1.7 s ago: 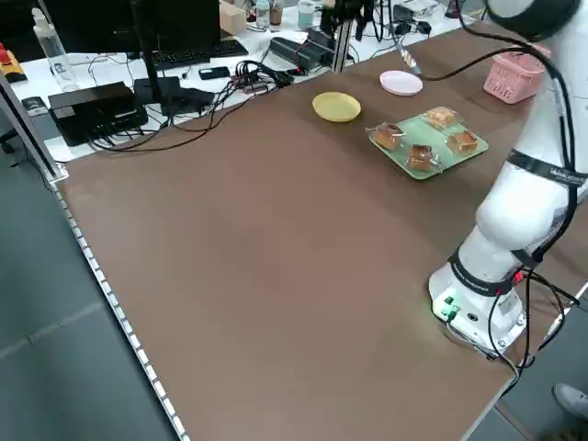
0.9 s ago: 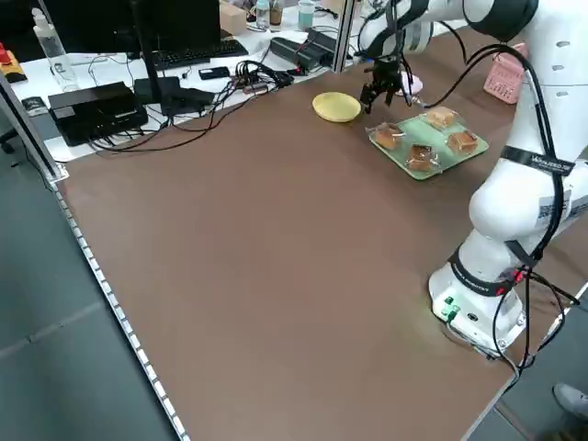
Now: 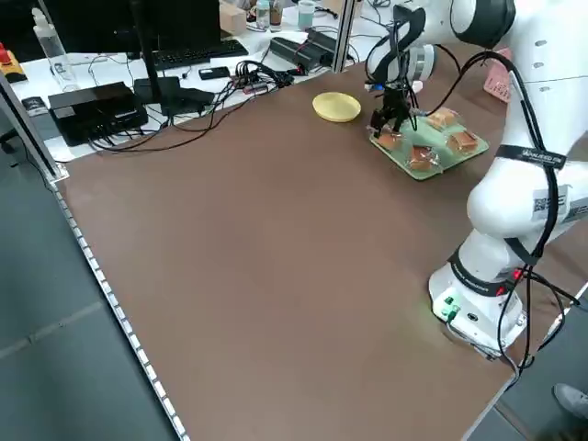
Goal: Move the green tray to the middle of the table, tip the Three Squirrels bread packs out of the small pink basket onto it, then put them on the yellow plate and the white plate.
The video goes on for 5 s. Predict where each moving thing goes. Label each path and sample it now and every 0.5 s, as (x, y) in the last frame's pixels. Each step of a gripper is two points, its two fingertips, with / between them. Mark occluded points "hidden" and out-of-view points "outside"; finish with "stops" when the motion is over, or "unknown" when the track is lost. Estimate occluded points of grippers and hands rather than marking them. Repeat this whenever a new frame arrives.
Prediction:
wrapped bread pack: (388, 138) (388, 138) (388, 139) (386, 138) (389, 137) (392, 137) (377, 124) (357, 107) (342, 95) (342, 98) (340, 101)
wrapped bread pack: (441, 117) (441, 117) (441, 117) (441, 117) (441, 118) (442, 118) (442, 119) (442, 120) (442, 120) (444, 120) (437, 99)
left gripper: (376, 137)/(396, 131) (376, 138)/(396, 132) (375, 137)/(395, 132) (372, 130)/(391, 127) (375, 134)/(395, 130) (378, 139)/(399, 133) (364, 126)/(385, 120) (345, 109)/(367, 103) (331, 96)/(352, 91) (330, 99)/(353, 93) (335, 97)/(359, 92)
right gripper: outside outside (454, 85)/(469, 83) (444, 93)/(460, 91) (440, 102)/(457, 100) (435, 111)/(453, 108) (434, 114)/(451, 111) (433, 116)/(451, 112) (433, 118)/(451, 114) (434, 122)/(453, 116) (427, 101)/(446, 96)

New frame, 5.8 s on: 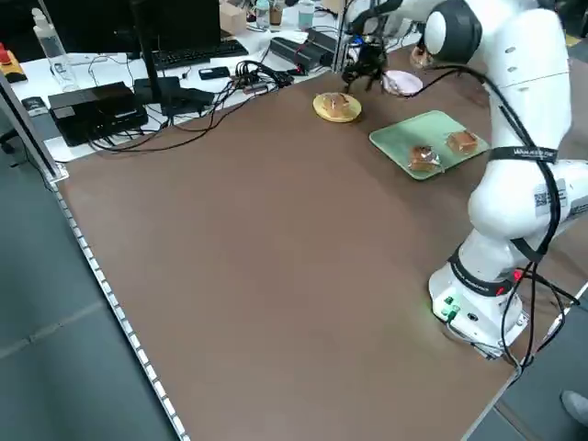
wrapped bread pack: (422, 58) (414, 66) (407, 75) (402, 80) stops
wrapped bread pack: (422, 158) (422, 158) (422, 158) (422, 158) (422, 158) (419, 157) (415, 156) (416, 155) (418, 154) (413, 147) (409, 139)
left gripper: (345, 91)/(369, 89) (372, 111)/(398, 111) (399, 131)/(427, 134) (415, 145)/(443, 150) (413, 151)/(441, 157) (407, 149)/(435, 154) (401, 144)/(429, 148) (402, 147)/(428, 151) (404, 152)/(430, 155) (400, 145)/(426, 148) (396, 138)/(421, 140)
right gripper: (414, 57)/(432, 54) (408, 65)/(425, 63) (402, 73)/(418, 71) (400, 78)/(415, 76) (404, 76)/(418, 77) (406, 76)/(422, 78) (409, 76)/(426, 78) (433, 98)/(453, 98) (462, 125)/(484, 122) (460, 132)/(482, 129) (457, 139)/(480, 135)

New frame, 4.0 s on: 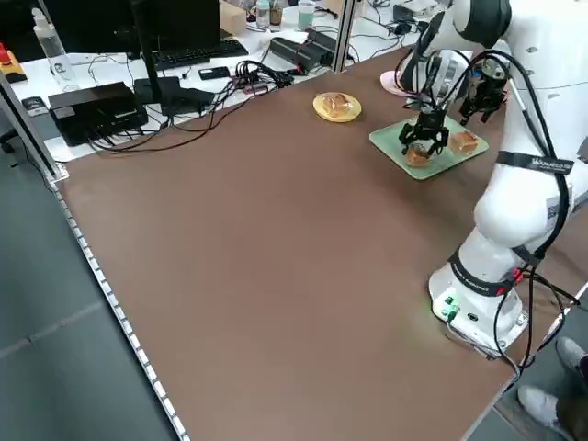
wrapped bread pack: (418, 154) (413, 147) (409, 139) (404, 131) (382, 109) (360, 87) (342, 72) (341, 82) (339, 92) (339, 96) (339, 97)
wrapped bread pack: (462, 141) (464, 142) (466, 142) (468, 142) (448, 114) (428, 85) (413, 62) hidden hidden hidden hidden
left gripper: (404, 152)/(430, 155) (400, 145)/(426, 148) (396, 138)/(421, 140) (392, 131)/(417, 132) (370, 110)/(394, 109) (348, 88)/(371, 85) (330, 73)/(353, 68) (329, 83)/(352, 78) (327, 93)/(350, 88) (325, 98)/(351, 93) (325, 99)/(352, 93)
right gripper: (462, 125)/(484, 122) (460, 132)/(482, 129) (457, 139)/(480, 135) (455, 146)/(478, 141) (438, 116)/(458, 112) (421, 86)/(439, 83) (406, 62)/(423, 60) (402, 66)/(420, 64) (398, 70)/(417, 68) stops

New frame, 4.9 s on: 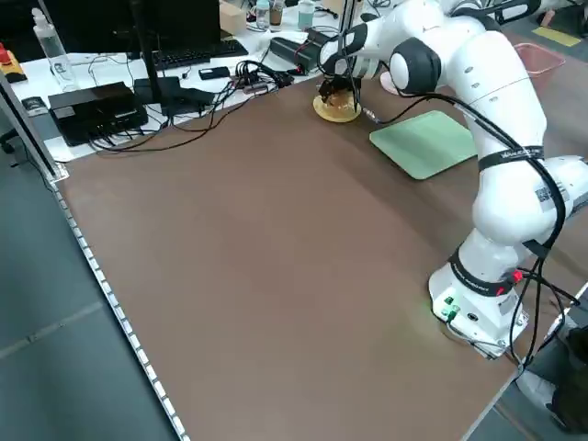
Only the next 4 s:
left gripper: (324, 100)/(352, 95) (325, 93)/(351, 87) (327, 86)/(351, 80) (327, 69)/(352, 64) (328, 45)/(353, 42) (329, 21)/(354, 20) (330, 13)/(357, 13) (333, 17)/(360, 16) (335, 21)/(364, 19)
right gripper: (396, 73)/(415, 71) (397, 71)/(416, 70) (398, 70)/(416, 69) (401, 69)/(418, 68) (405, 68)/(422, 65) (409, 67)/(425, 63) outside outside outside

